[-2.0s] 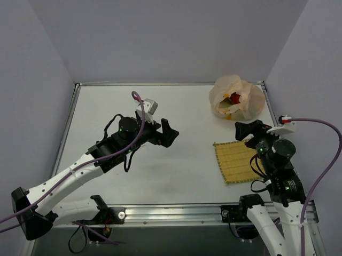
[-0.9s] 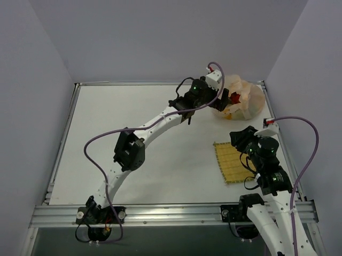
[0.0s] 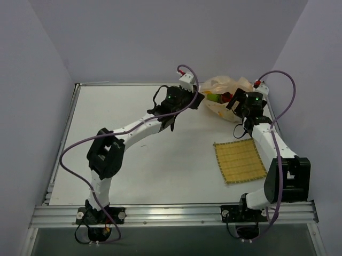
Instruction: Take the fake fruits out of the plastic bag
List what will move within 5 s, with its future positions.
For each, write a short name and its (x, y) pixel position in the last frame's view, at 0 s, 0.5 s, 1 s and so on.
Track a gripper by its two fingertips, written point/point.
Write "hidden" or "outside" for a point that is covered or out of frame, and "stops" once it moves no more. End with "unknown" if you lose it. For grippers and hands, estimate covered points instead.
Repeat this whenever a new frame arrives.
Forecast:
translucent peach plastic bag: (229, 98) (222, 107) (227, 108) (226, 108) (228, 108) (229, 107) (231, 110) (234, 112) (224, 97) (223, 108) (227, 109)
green apple: (213, 98) hidden hidden hidden hidden hidden hidden (215, 116) (223, 105) (222, 112) hidden
bunch of red fruits with leaves: (227, 98) (221, 108) hidden hidden (219, 105) (218, 110) (222, 112) (227, 113) (213, 105) (214, 108) (218, 109)
green and orange mango: hidden hidden hidden hidden hidden hidden hidden hidden (229, 97) (231, 107) hidden
robot's left gripper: (205, 95)/(205, 95) (196, 116)/(198, 116) (201, 112)/(216, 122) (215, 96)/(228, 108) (202, 99)/(202, 99) (201, 111)/(201, 111) (207, 109)/(207, 109) (207, 103)/(207, 103) (203, 99)/(203, 99) (204, 109)/(204, 109) (210, 98)/(210, 98)
robot's right gripper: (230, 102)/(244, 110) (238, 102)/(238, 102) (242, 105)/(242, 105) (240, 107)/(240, 107) (247, 108)/(247, 108) (249, 100)/(254, 104) (250, 99)/(264, 109) (250, 102)/(250, 102) (241, 74)/(241, 74) (236, 108)/(248, 118) (236, 95)/(248, 103)

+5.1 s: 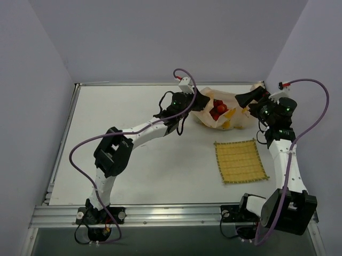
robot's left gripper: (210, 98)/(210, 98) (208, 95)/(208, 95) (208, 95)/(208, 95) (206, 101)/(206, 101) (206, 104)/(206, 104) (205, 109)/(205, 109) (205, 108)/(205, 108) (205, 107)/(205, 107) (203, 114)/(203, 114) (203, 117)/(203, 117) (204, 118)/(204, 118)
robot's right gripper: (236, 97)/(248, 104) (237, 93)/(249, 103) (235, 94)/(235, 94) (252, 103)/(252, 103) (244, 99)/(244, 99) (251, 85)/(262, 95) (228, 103)/(228, 103) (225, 117)/(225, 117) (228, 128)/(228, 128) (231, 115)/(233, 116) (223, 114)/(227, 116)

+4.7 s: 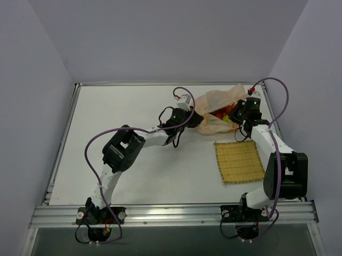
green apple: (228, 118) hidden hidden hidden (226, 113) (226, 112) (224, 116) (228, 134) (230, 147) (232, 155) (232, 157)
robot's right gripper: (228, 115)/(229, 115) (223, 112)/(231, 116) (225, 115)/(237, 120) (222, 114)/(236, 121) (225, 109)/(235, 115) (224, 109)/(234, 114) (220, 113)/(230, 117) (225, 134)/(235, 140) (228, 149)/(236, 156) (227, 150)/(238, 160) (232, 126)/(233, 127)

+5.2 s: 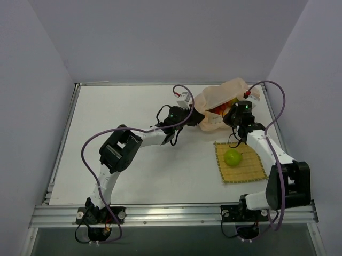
translucent peach plastic bag: (225, 105) (223, 105) (222, 104) (220, 104) (220, 104) (218, 105) (215, 105) (216, 104) (219, 104) stops
bunch of red fruits with leaves: (219, 109) (218, 109) (216, 109) (215, 108) (213, 109) (214, 110) (213, 109) (219, 112) (243, 132) (248, 149) (246, 150)
green and orange mango: (234, 105) hidden hidden hidden hidden hidden hidden hidden (225, 106) stops
robot's left gripper: (205, 116)/(205, 116) (204, 116)/(204, 116) (204, 116)/(204, 116) (203, 115)/(203, 115) (200, 112)/(200, 112) (194, 107)/(194, 107) (193, 103)/(193, 103) (196, 103)/(196, 103) (199, 103)/(199, 103) (202, 104)/(202, 104) (202, 105)/(202, 105)
robot's right gripper: (225, 117)/(225, 118) (224, 104)/(225, 105) (214, 99)/(222, 108) (212, 100)/(215, 103) (212, 97)/(216, 100) (215, 103)/(220, 105) (214, 97)/(219, 99) (216, 94)/(220, 96) (255, 130)/(259, 135) (256, 144)/(260, 148) (252, 144)/(256, 149)

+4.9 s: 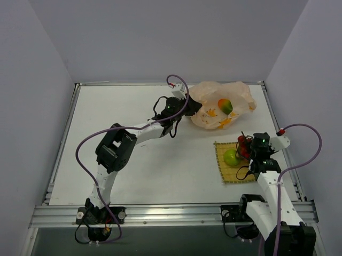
green apple: (232, 157) (227, 158) stops
bunch of red fruits with leaves: (246, 149) (245, 153) (245, 156) stops
green and orange mango: (225, 106) (225, 106) (225, 106) (224, 106) (224, 104) (225, 99) (225, 99) (222, 99) (221, 104) (219, 109) (218, 110)
robot's right gripper: (253, 143)/(257, 148) (250, 140)/(259, 153) (248, 124)/(249, 124) (219, 111)/(220, 111) (220, 103)/(223, 105) (221, 89)/(233, 99) (222, 88)/(233, 97) (218, 89)/(230, 98) (216, 92)/(227, 99) (219, 98)/(229, 104) (216, 104)/(226, 109)

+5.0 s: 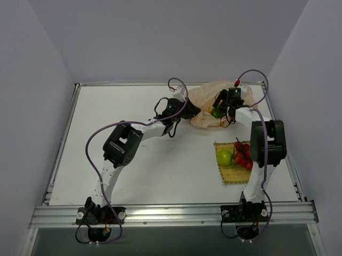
green and orange mango: (218, 110) (217, 111) (218, 104) (218, 124) (220, 162) (219, 177) (228, 172) (232, 173) (237, 176) stops
robot's left gripper: (201, 110)/(201, 110) (200, 111)/(200, 111) (201, 108)/(201, 108) (200, 104)/(200, 104) (202, 104)/(202, 104) (202, 103)/(202, 103) (203, 103)/(203, 103) (203, 102)/(203, 102) (203, 102)/(203, 102) (202, 102)/(202, 102) (196, 108)/(196, 108)
robot's right gripper: (215, 104)/(225, 110) (213, 108)/(220, 112) (215, 101)/(223, 104) (216, 114)/(224, 117) (217, 157)/(226, 162) (214, 173)/(223, 179) (223, 168)/(232, 175) (228, 162)/(241, 174) (219, 149)/(232, 159) (222, 119)/(222, 119) (210, 112)/(210, 112)

